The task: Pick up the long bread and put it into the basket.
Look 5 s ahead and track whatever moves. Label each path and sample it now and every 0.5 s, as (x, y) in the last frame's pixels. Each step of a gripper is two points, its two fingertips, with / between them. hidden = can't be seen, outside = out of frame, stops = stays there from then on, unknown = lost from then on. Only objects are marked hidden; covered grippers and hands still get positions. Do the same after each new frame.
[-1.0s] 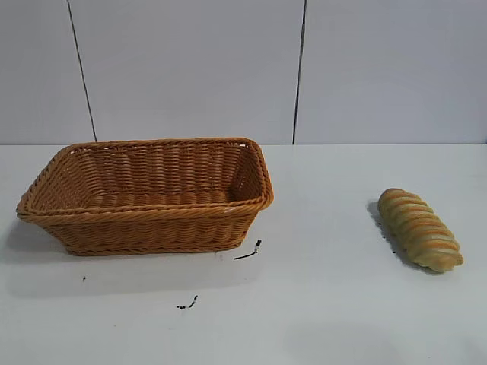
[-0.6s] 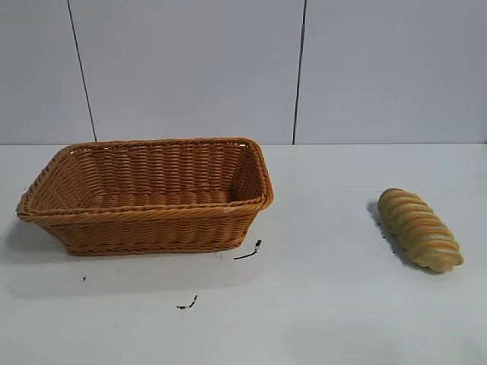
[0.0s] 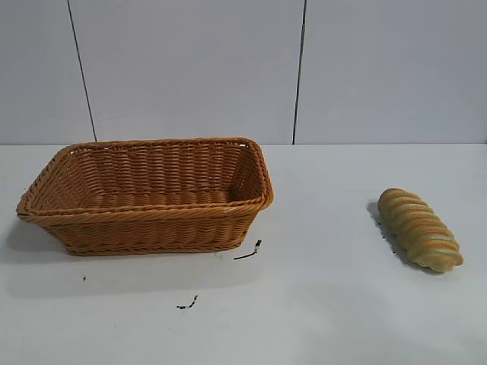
long ridged bread loaf: (419, 230) (419, 230) (419, 230) (419, 230) (419, 230) (419, 231) (419, 211) (417, 127) (358, 83) (236, 82) (151, 114)
black robot gripper: outside outside (457, 214)/(485, 213) (405, 204)/(473, 202) (397, 211)/(459, 209) (400, 223)/(446, 219) (402, 213)/(435, 207) (400, 130)/(433, 123) (342, 89)/(373, 80) (225, 93)/(249, 81) (158, 133)/(167, 120)

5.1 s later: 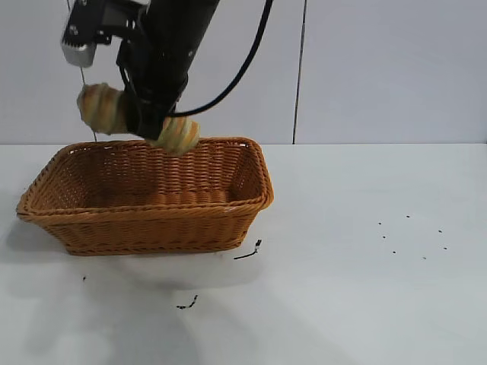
long ridged bread loaf: (138, 120) (141, 163) (138, 183) (136, 204) (135, 211) stops
black robot gripper: (148, 140)/(155, 128) (152, 184)/(158, 171) (145, 158)/(173, 141) (137, 132)/(187, 111) (188, 121)/(250, 112) (312, 115)/(375, 114) (388, 115)/(437, 116) (439, 118)/(466, 119) (478, 121)/(485, 121) outside outside

